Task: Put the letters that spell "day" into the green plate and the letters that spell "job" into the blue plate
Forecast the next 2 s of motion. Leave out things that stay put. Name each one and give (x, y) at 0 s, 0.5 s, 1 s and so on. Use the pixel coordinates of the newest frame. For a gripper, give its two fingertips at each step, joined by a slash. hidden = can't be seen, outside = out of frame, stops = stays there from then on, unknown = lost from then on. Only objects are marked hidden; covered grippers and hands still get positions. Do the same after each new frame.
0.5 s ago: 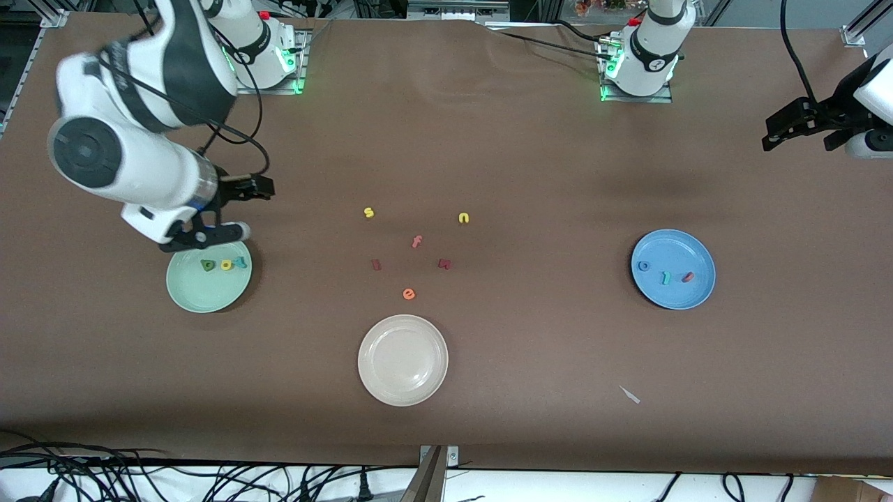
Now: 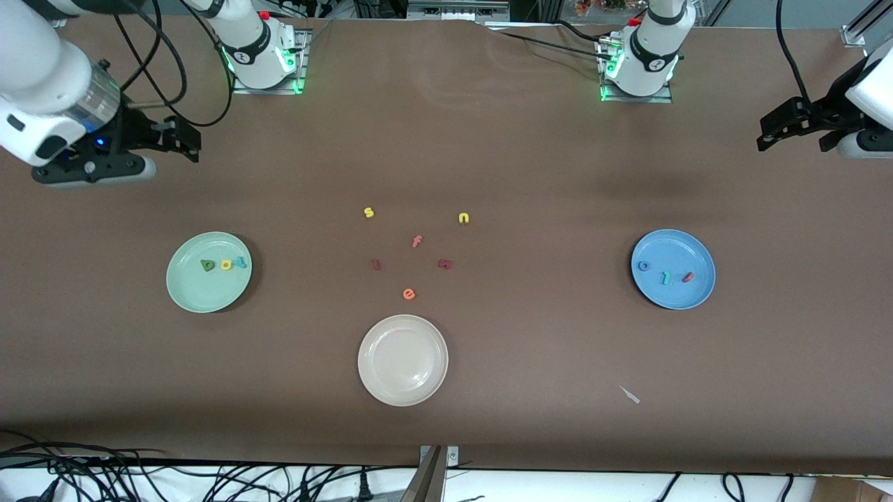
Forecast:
robot's right gripper: (137, 163)/(193, 157) (104, 154)/(161, 152) (90, 156)/(146, 157) stops

